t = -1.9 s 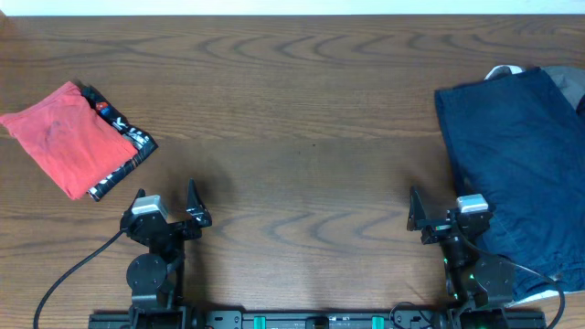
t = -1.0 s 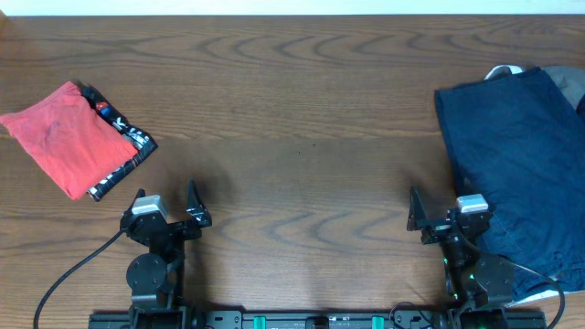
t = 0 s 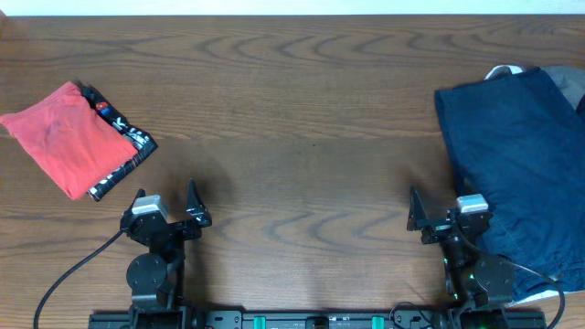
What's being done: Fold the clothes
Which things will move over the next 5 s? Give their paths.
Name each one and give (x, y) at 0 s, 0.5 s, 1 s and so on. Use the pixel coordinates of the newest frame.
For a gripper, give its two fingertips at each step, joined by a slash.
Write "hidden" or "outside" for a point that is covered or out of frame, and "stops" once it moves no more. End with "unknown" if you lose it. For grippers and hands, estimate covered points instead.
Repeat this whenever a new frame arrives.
robot's left gripper: (145, 191)/(191, 182) (145, 191)/(192, 182) (145, 191)/(192, 182) (145, 190)/(192, 181) (148, 179)/(196, 169) (152, 181)/(199, 172) stops
robot's right gripper: (413, 187)/(462, 180) (413, 187)/(462, 180) (413, 187)/(462, 180) (427, 173)/(478, 174) (432, 137)/(481, 138) (452, 145)/(482, 147) (461, 148)/(467, 149) (467, 140)/(473, 141) (463, 140)/(481, 143) (453, 141)/(471, 143) (456, 144)/(467, 146)

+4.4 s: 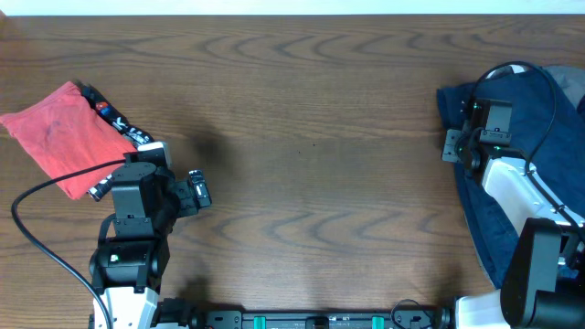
navy blue shorts: (521, 173) (522, 172) (522, 172) (523, 172) (524, 171) (535, 166) (542, 141) (511, 133) (462, 130) (430, 121) (430, 121)
robot's left gripper: (153, 181)/(200, 172) (153, 181)/(200, 172) (153, 181)/(200, 172) (153, 181)/(200, 172) (153, 181)/(200, 172) (153, 181)/(200, 172) (153, 181)/(200, 172) (153, 181)/(200, 172) (153, 181)/(200, 172) (158, 178)/(204, 170) (212, 176)/(247, 165)
robot's right gripper: (453, 140)/(470, 142) (456, 145)/(467, 147) (457, 143)/(468, 145) (464, 141)/(475, 143) (471, 148)/(471, 148) (546, 106)/(546, 106) (561, 66)/(561, 66) (479, 66)/(479, 66) (342, 51)/(348, 48) (375, 108)/(421, 108) (451, 138)/(499, 152)

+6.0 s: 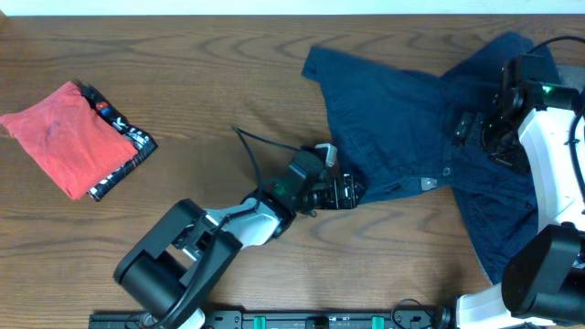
navy blue shorts: (430, 121) (430, 121) (430, 121) (430, 121) (398, 123) (344, 126) (291, 129) (267, 130) (262, 129) (257, 134) (251, 153)
dark navy garment: (514, 185) (514, 185) (514, 185) (514, 185) (512, 183) (508, 181) (504, 179) stops
robot's left gripper: (336, 187)/(368, 186) (355, 192)/(377, 191) (352, 196)/(372, 186) (350, 194)/(362, 186) (355, 190)/(361, 186) (324, 189)/(325, 189) (187, 111)/(188, 111) (186, 183)/(217, 158) (242, 219)/(275, 197) (296, 237)/(300, 234) (225, 259)/(226, 259)
robot's right gripper: (459, 145)/(506, 165) (457, 146)/(503, 165) (457, 147)/(503, 167) (457, 148)/(503, 167) (457, 148)/(503, 167) (457, 149)/(504, 168) (460, 149)/(506, 168) (453, 149)/(499, 166) (442, 144)/(486, 160) (438, 144)/(482, 158) (436, 138)/(447, 140)

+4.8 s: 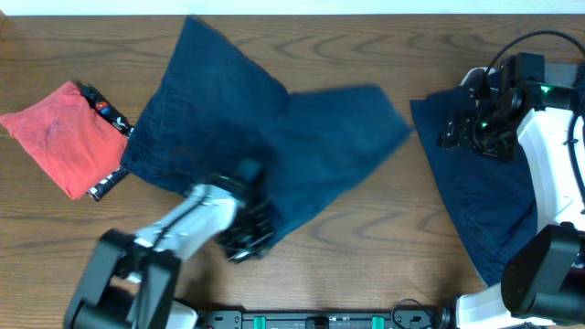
navy blue shorts: (255, 140) (246, 167) (243, 171) (243, 172) (243, 172) (253, 168) (263, 164) (268, 167) (264, 176) stops
dark navy garment: (503, 178) (503, 178) (516, 183) stops
robot's left gripper: (260, 258)/(261, 258) (188, 251)/(189, 250) (168, 241)/(169, 240) stops
robot's right gripper: (439, 141)/(476, 150) (420, 137)/(424, 138) (456, 144)/(458, 144) (461, 106)/(474, 114) (336, 108)/(363, 106) (268, 125)/(290, 118) (285, 126)/(285, 126) (271, 115)/(272, 115) (286, 124)/(306, 114) (352, 87)/(378, 89) (316, 89)/(343, 92)

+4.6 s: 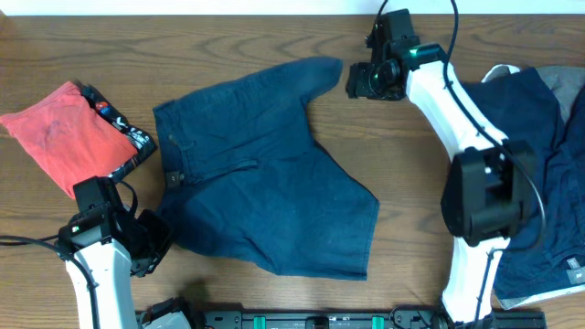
robot's right gripper: (344, 87)/(368, 90) (312, 86)/(339, 90) (285, 83)/(313, 83) (280, 53)/(284, 52) (277, 75)/(279, 66) (332, 65)/(353, 81) (308, 68)/(333, 76) (303, 77)/(303, 77) (363, 52)/(364, 52) (314, 76)/(333, 77) (289, 67)/(312, 67)

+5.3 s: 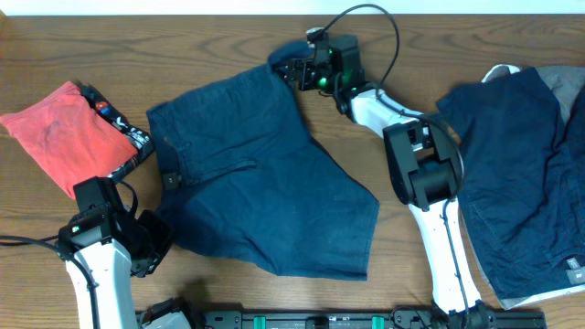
navy blue shorts: (261, 178) (261, 178) (279, 172) (283, 181) (283, 182) (285, 182) (293, 181) (303, 167) (305, 148) stops
robot's left gripper: (169, 244)/(170, 242) (169, 244)/(170, 242) (168, 241)/(169, 240) (165, 236)/(167, 234) (164, 233)/(165, 231) (165, 230)/(166, 229) (200, 213)/(201, 212) (210, 211)/(210, 210) (214, 194)/(215, 193) (216, 206)/(217, 206) (216, 222)/(218, 221)
robot's right gripper: (272, 67)/(295, 64) (274, 74)/(274, 74) (359, 61)/(359, 61) (379, 100)/(414, 110) (380, 134)/(422, 145) (330, 188)/(330, 188) (321, 206)/(321, 206) (338, 153)/(340, 153) (372, 140)/(383, 142) (376, 179)/(400, 191) (371, 256)/(392, 272)

